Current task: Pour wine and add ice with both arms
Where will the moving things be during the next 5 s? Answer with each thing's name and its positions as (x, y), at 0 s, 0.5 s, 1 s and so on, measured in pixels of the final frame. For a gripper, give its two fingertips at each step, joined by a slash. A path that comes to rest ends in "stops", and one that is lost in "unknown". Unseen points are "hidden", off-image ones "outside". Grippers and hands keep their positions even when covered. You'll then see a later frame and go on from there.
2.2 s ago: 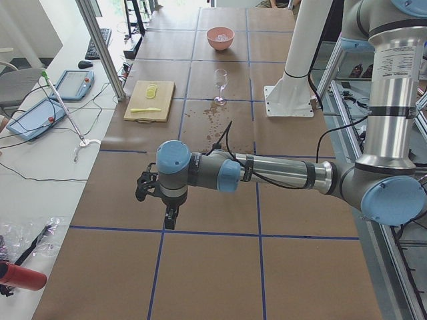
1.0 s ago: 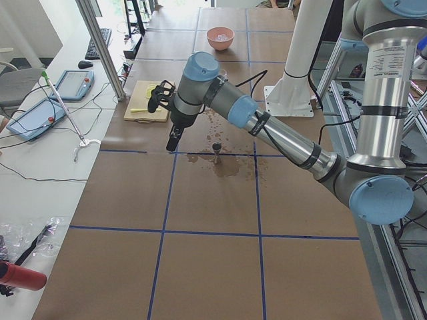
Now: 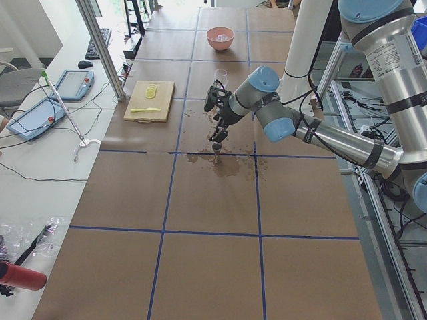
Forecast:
robot's left gripper: (211, 140)/(215, 121) (216, 142)/(217, 124) (227, 146)/(226, 129) (237, 149)/(235, 133) (233, 156)/(232, 141) (228, 159)/(227, 145) (225, 157)/(224, 143) (218, 160)/(217, 146) (214, 161)/(213, 148) (213, 161)/(212, 150) (212, 160)/(211, 152)

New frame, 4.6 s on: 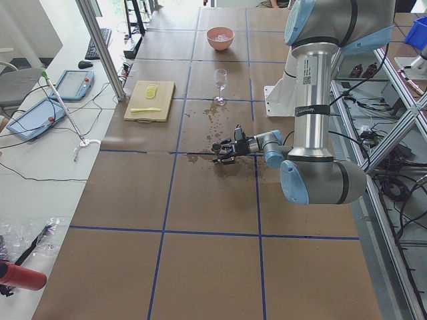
steel jigger: (217, 153) (216, 151) (216, 148) (214, 137) (211, 118) (208, 98) (208, 86) (212, 82) (217, 77) stops
robot's left gripper: (213, 161)/(212, 150) (211, 159)/(211, 153) (211, 154)/(210, 151) (208, 144)/(208, 141) (202, 125)/(202, 122) (199, 100)/(200, 97) (202, 89)/(203, 86) (206, 81)/(207, 79) (213, 78)/(214, 77) stops
robot's right gripper: (205, 7)/(207, 3) (205, 7)/(207, 3) (205, 7)/(207, 3) (205, 7)/(207, 3) (205, 7)/(207, 3) (205, 7)/(207, 3) (205, 6)/(206, 3) (205, 7)/(207, 4) (206, 12)/(209, 9) (206, 15)/(208, 12) (206, 16)/(208, 13)

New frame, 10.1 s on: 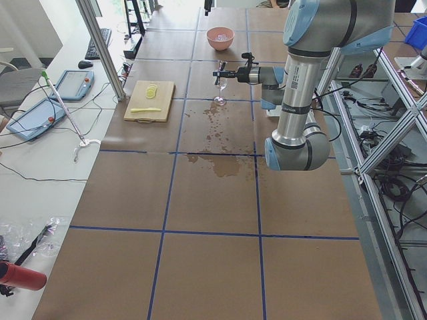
steel jigger: (220, 73) (216, 81) (213, 88) (210, 95) (210, 102) (209, 107) (209, 110) (209, 112) (209, 115) (209, 117) (209, 119)
robot's left gripper: (213, 75)/(214, 75) (210, 78)/(211, 77) (206, 89)/(207, 88) (203, 98)/(205, 97) (203, 106)/(205, 104) (203, 110)/(205, 108) (203, 114)/(205, 112) (203, 115)/(205, 113) (203, 117)/(205, 115) stops
robot's right gripper: (207, 17)/(209, 13) (207, 16)/(209, 13) (207, 17)/(209, 13) (213, 26)/(215, 21) (217, 35)/(219, 30) (218, 38)/(220, 33) (220, 40)/(221, 35) (220, 41)/(222, 36) (220, 41)/(221, 38) stops

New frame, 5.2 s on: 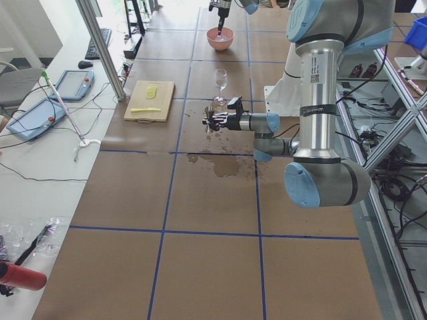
steel jigger: (209, 120) (209, 131) (210, 140) (214, 145) (219, 149) (220, 150) stops
clear ice cube: (219, 36) (218, 32) (218, 29) (218, 28) (218, 26) (216, 22) (215, 20) (213, 19) (212, 18) (210, 18) (209, 21)
robot's left gripper: (203, 122)/(204, 120) (202, 137)/(203, 134) (203, 145)/(204, 142) (207, 153)/(208, 150) (214, 153)/(214, 150) (215, 154)/(216, 151) (215, 152)/(216, 149) (215, 153)/(216, 148) (215, 155)/(217, 146) (218, 156)/(222, 142) (222, 158)/(227, 145)
robot's right gripper: (219, 36)/(219, 35) (219, 31)/(219, 30) (218, 30)/(218, 28) (218, 29)/(218, 28) (218, 27)/(219, 26) (217, 21)/(217, 20) (215, 19)/(215, 18) (214, 18)/(214, 18) (212, 18)/(212, 18) (210, 17)/(210, 17) (208, 17)/(208, 17)

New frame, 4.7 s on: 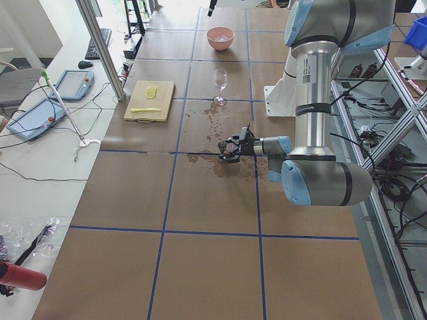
clear ice cube: (209, 17) (210, 24) (211, 30) (214, 42) (218, 56) (219, 61) (220, 66) hidden hidden hidden hidden
robot's left gripper: (219, 157)/(223, 143) (225, 159)/(230, 145) (236, 158)/(242, 144) (252, 147)/(258, 132) (257, 139)/(261, 124) (249, 128)/(255, 113) (232, 124)/(239, 111) (216, 126)/(226, 114) (191, 127)/(204, 117) (159, 143)/(176, 133) (144, 168)/(161, 154)
robot's right gripper: (209, 17)/(209, 17) (208, 18)/(208, 18) (210, 26)/(211, 27) (213, 41)/(213, 42) (218, 56)/(218, 56) (220, 64)/(220, 64) (220, 67)/(221, 67) (220, 67)/(220, 67) (218, 63)/(220, 63) (213, 49)/(215, 49) (200, 32)/(202, 29)

